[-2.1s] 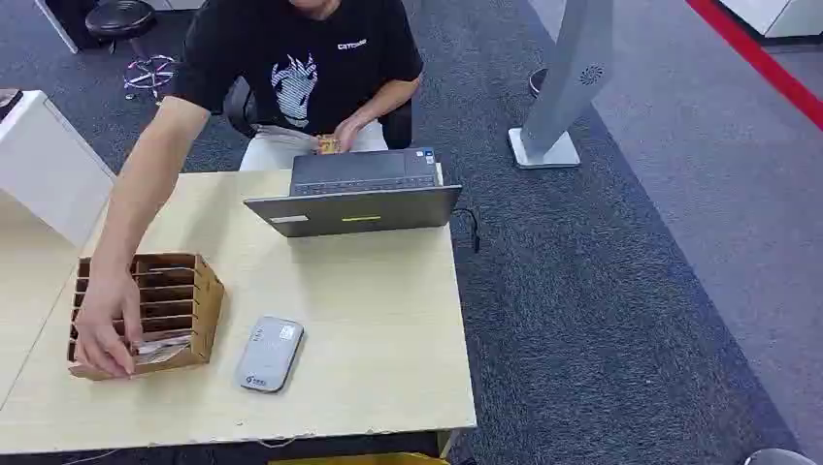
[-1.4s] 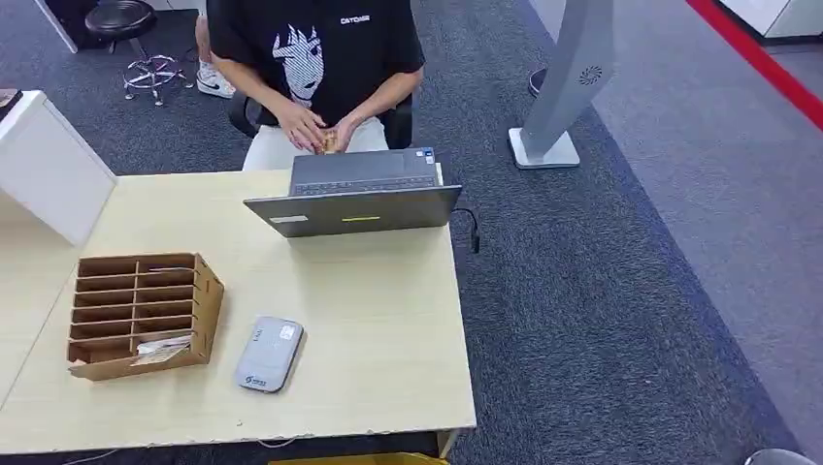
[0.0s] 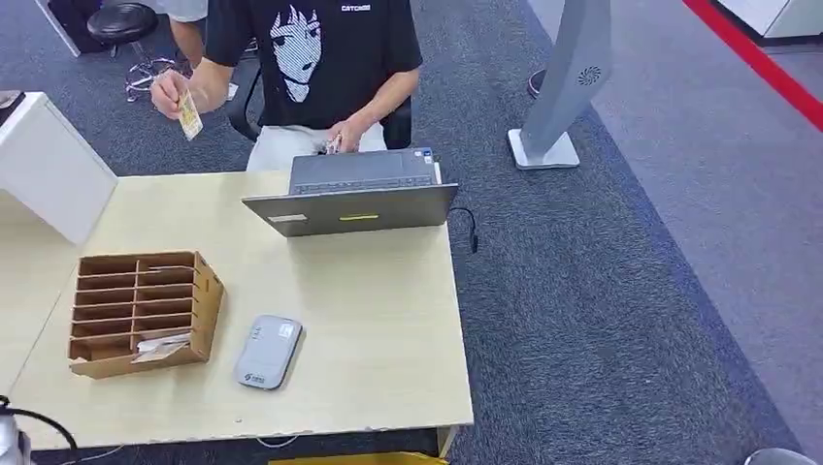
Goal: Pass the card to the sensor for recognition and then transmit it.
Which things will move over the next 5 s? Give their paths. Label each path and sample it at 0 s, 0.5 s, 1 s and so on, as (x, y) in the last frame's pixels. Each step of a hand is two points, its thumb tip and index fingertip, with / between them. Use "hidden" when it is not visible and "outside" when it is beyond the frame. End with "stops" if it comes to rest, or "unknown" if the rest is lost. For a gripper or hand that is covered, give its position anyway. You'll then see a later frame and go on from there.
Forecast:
gold card: (189, 116) (68, 180) (129, 207) (114, 189) (105, 193) (181, 215) (238, 273) (233, 302) (229, 334) (222, 348) (226, 354)
five-fingered robot hand: outside (82, 225)/(0, 218) (138, 211)/(30, 176) (113, 197)/(93, 191) (103, 200)/(82, 193) (178, 220)/(160, 208) (235, 277)/(224, 261) (229, 306)/(220, 290) (225, 339)/(213, 324) (221, 350)/(213, 336) (230, 354)/(224, 341)
human hand on the left: (184, 94)/(176, 110) (76, 159)/(62, 149) (141, 190)/(129, 180) (139, 181)/(126, 172) (305, 123)/(302, 139) (316, 123)/(312, 142) (314, 124)/(310, 144) stops
human hand on the right: (329, 137)/(336, 152) (319, 130)/(325, 149) (323, 131)/(327, 149) (319, 132)/(325, 149) (323, 137)/(324, 149) (312, 127)/(310, 145) stops

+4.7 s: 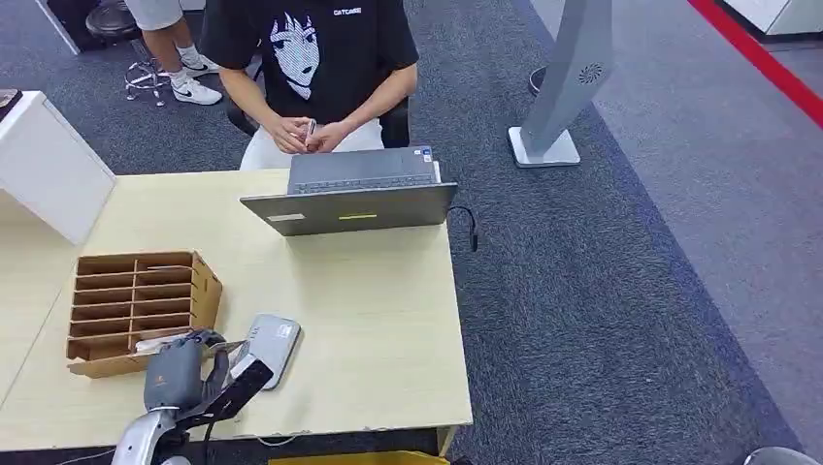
gold card: (219, 351) (231, 356) (141, 304) (51, 252) (24, 222) (38, 206) (62, 193) (126, 195) (190, 197) (229, 197) (230, 197)
five-fingered robot hand: (220, 352)/(213, 338) (237, 356)/(231, 343) (163, 293)/(159, 281) (90, 229)/(86, 220) (57, 204)/(52, 194) (50, 203)/(44, 192) (56, 210)/(46, 191) (114, 243)/(89, 193) (171, 277)/(131, 196) (189, 360)/(161, 257) (152, 459)/(150, 355)
human hand on the left: (309, 122)/(305, 143) (309, 123)/(306, 144) (290, 121)/(286, 142) (271, 118)/(265, 140) (207, 131)/(206, 155) (113, 155)/(121, 182) (51, 176)/(64, 203) (120, 183)/(123, 202) (189, 190)/(181, 201) (226, 191)/(214, 198) (219, 187)/(212, 195)
human hand on the right: (312, 132)/(309, 148) (312, 134)/(310, 148) (316, 135)/(315, 149) (320, 136)/(321, 150) (326, 137)/(328, 151) (333, 139)/(336, 151) (337, 140)/(341, 152) (332, 141)/(334, 152) (326, 141)/(328, 152) (321, 142)/(323, 152) (319, 143)/(321, 152)

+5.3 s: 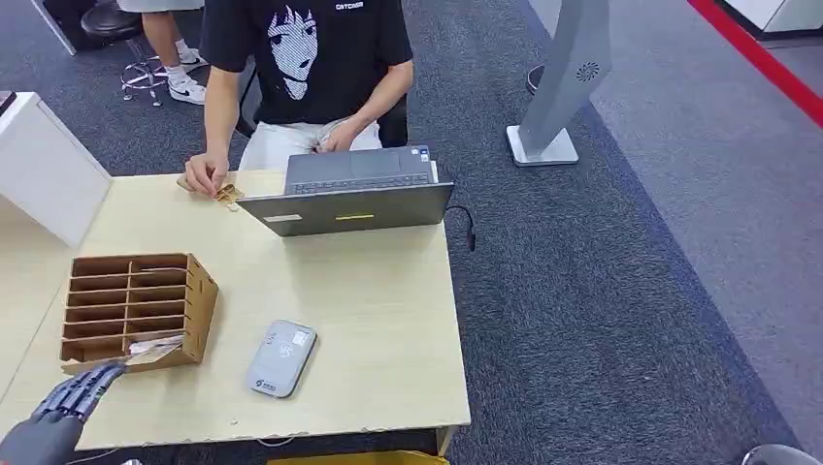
pale printed card: (153, 353) (153, 353) (153, 353) (153, 353) (153, 353) (153, 353) (153, 353) (153, 353) (152, 355) (149, 358) (122, 324)
five-fingered robot hand: (134, 462)/(123, 366) (110, 439)/(66, 356) (110, 422)/(56, 345) (125, 408)/(77, 334) (138, 400)/(94, 328) (151, 397)/(110, 326) (159, 389)/(123, 321) (166, 379)/(135, 316) (148, 361)/(143, 346) (143, 360)/(135, 344) (116, 330)/(109, 318)

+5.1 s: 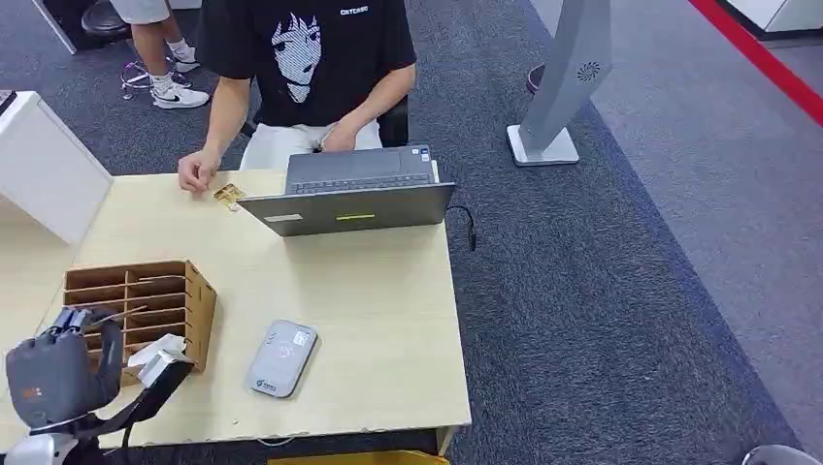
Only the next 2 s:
pale printed card: (117, 317) (85, 292) (60, 292) (10, 219) (19, 200)
five-fingered robot hand: (111, 324)/(104, 312) (76, 301)/(70, 291) (57, 311)/(45, 295) (6, 232)/(3, 217) (15, 209)/(11, 196)
human hand on the left: (206, 184)/(199, 191) (173, 184)/(170, 192) (78, 209)/(103, 247) (49, 172)/(46, 203) (37, 169)/(29, 194)

